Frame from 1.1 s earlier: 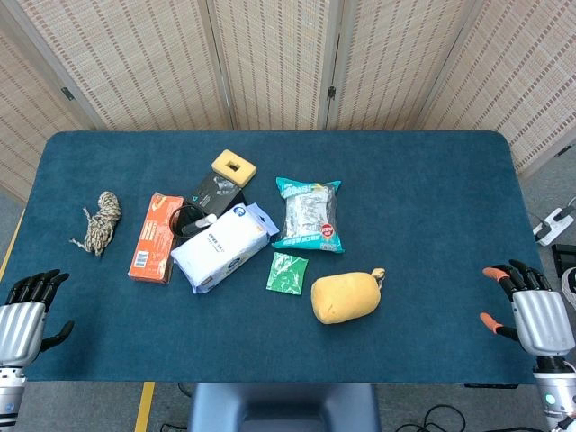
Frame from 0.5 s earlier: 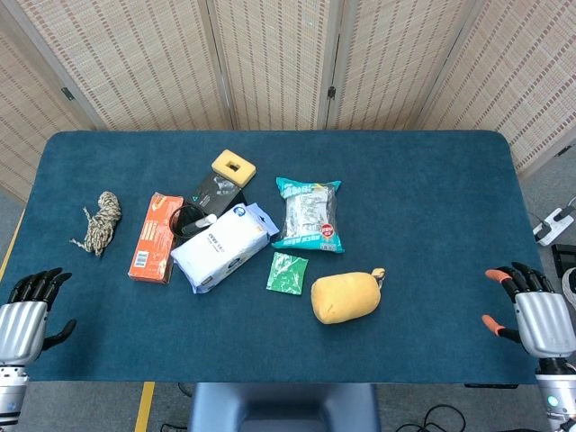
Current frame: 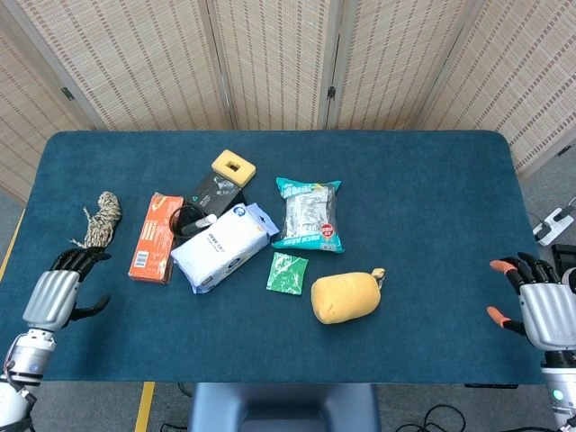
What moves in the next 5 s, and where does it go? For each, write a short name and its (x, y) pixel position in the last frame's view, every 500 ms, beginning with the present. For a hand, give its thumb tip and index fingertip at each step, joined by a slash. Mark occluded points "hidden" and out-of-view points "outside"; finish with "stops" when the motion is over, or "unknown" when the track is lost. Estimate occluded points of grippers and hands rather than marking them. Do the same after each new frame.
clear test tube with white cap: (198, 225) (198, 225) (198, 225) (198, 225) (198, 225) (198, 224) (197, 217) (185, 198) (176, 194) (173, 196) (173, 187)
left robot hand: (109, 296)/(110, 256) (164, 262)/(171, 235) (192, 243)/(199, 217) (200, 234)/(202, 214) (201, 231)/(203, 213) (200, 229)/(202, 210) (196, 225)/(197, 199) (183, 199)/(181, 183) (173, 194)/(170, 178) (173, 194)/(167, 176) (170, 184)/(162, 169)
right robot hand: (489, 309)/(491, 264) (490, 303)/(492, 258) (493, 304)/(494, 257) (495, 304)/(497, 258) (496, 305)/(499, 260) (499, 306)/(502, 261) (499, 306)/(502, 261) (496, 307)/(500, 262) (496, 309)/(500, 263) stops

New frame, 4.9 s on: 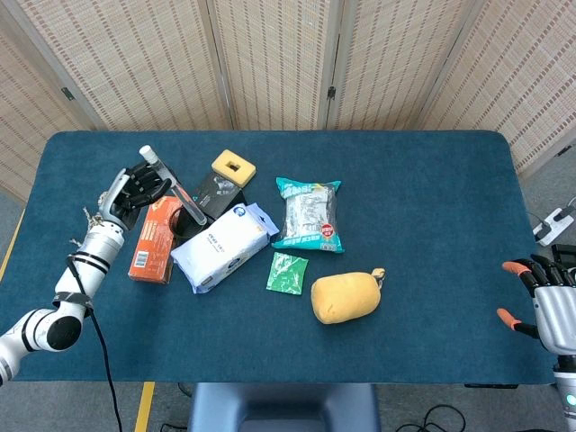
clear test tube with white cap: (175, 186) (168, 188) (178, 181) (181, 188) (184, 193) (186, 190) (171, 195) (181, 192) (182, 201) (187, 211) (194, 217)
left robot hand: (169, 181)/(160, 167) (171, 194)/(168, 177) (174, 179)/(166, 165) (180, 188)/(173, 172) (185, 196)/(179, 176) (183, 190)/(177, 175) (176, 202)/(175, 187) (180, 193)/(173, 177) (181, 204)/(176, 185) (186, 218)/(183, 193) (180, 222)/(176, 186)

